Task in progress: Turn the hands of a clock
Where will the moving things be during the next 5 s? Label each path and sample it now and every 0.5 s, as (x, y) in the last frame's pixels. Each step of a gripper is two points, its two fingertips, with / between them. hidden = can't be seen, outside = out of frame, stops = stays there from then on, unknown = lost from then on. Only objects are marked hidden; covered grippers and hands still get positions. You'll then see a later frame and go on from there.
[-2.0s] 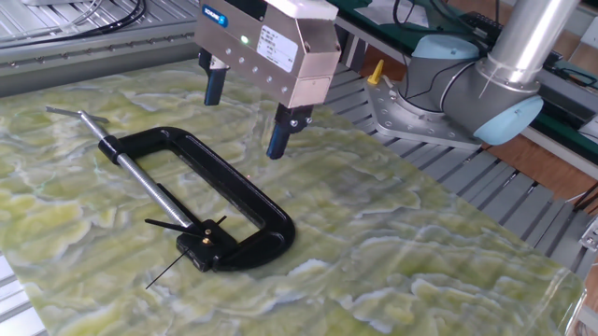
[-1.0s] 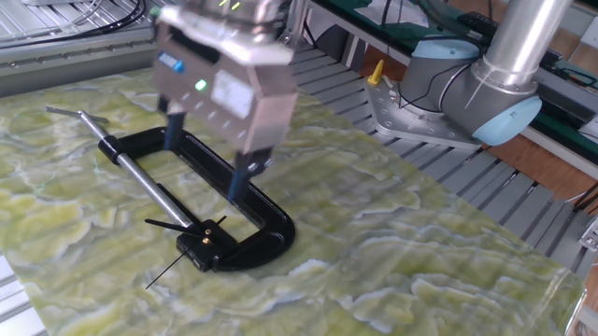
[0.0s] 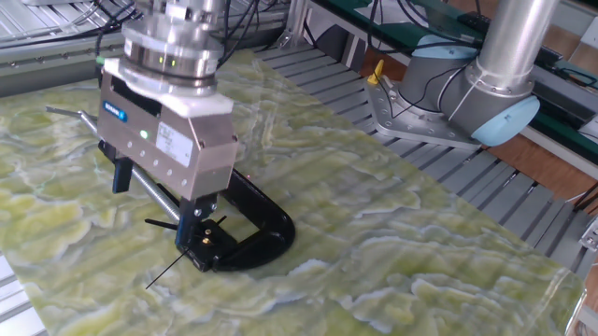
gripper: (159, 226)/(134, 206) (164, 233)/(140, 213) (166, 239)/(143, 219) (176, 240)/(154, 221) (185, 232)/(163, 215) (188, 230)/(166, 213) (191, 230)/(169, 213) (194, 230)/(172, 213) (196, 230)/(174, 213) (199, 230)/(177, 213) (205, 228)/(183, 213)

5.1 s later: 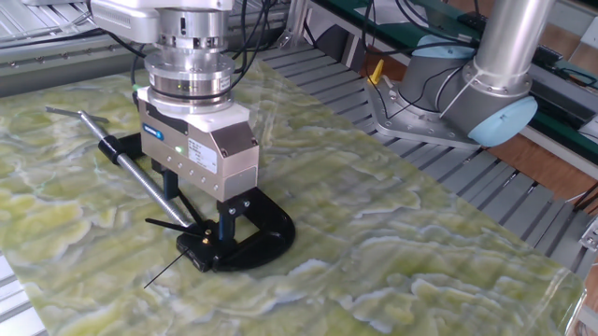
long black clock hand: (192, 209) (193, 209) (199, 208) (204, 207) (206, 207) (211, 207) (211, 207) (211, 207) (212, 207) (213, 207) (217, 208)
gripper: (207, 228)/(185, 212) (209, 227)/(187, 212) (219, 223)/(196, 209) (232, 211)/(208, 198) (239, 212)/(214, 200) (244, 205)/(231, 200) (249, 205)/(235, 199) (240, 198)/(227, 192) (243, 202)/(228, 197) (251, 203)/(237, 199) (260, 203)/(245, 200)

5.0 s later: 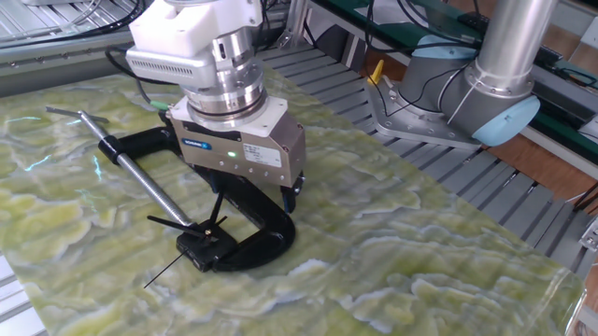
long black clock hand: (217, 208) (220, 209) (222, 210) (225, 210) (228, 211) (230, 211) (232, 212) (233, 213) (235, 214) stops
gripper: (259, 203)/(245, 200) (265, 205)/(251, 202) (270, 208)/(255, 204) (274, 210)/(259, 207) (279, 213)/(264, 209) (281, 214)/(266, 210) (284, 215)/(269, 210) (287, 216)/(272, 211) (289, 217)/(275, 212) (292, 219)/(277, 214) (294, 220)/(279, 215)

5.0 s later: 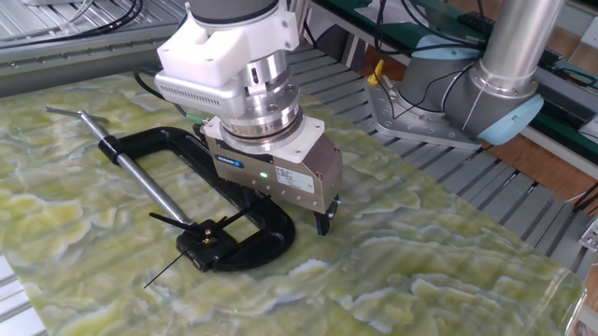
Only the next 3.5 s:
gripper: (294, 220)/(279, 215) (294, 221)/(279, 215) (296, 223)/(281, 217) (296, 223)/(281, 218) (293, 221)/(279, 215) (292, 213)/(277, 207) (289, 210)/(274, 204) (273, 217)/(258, 209)

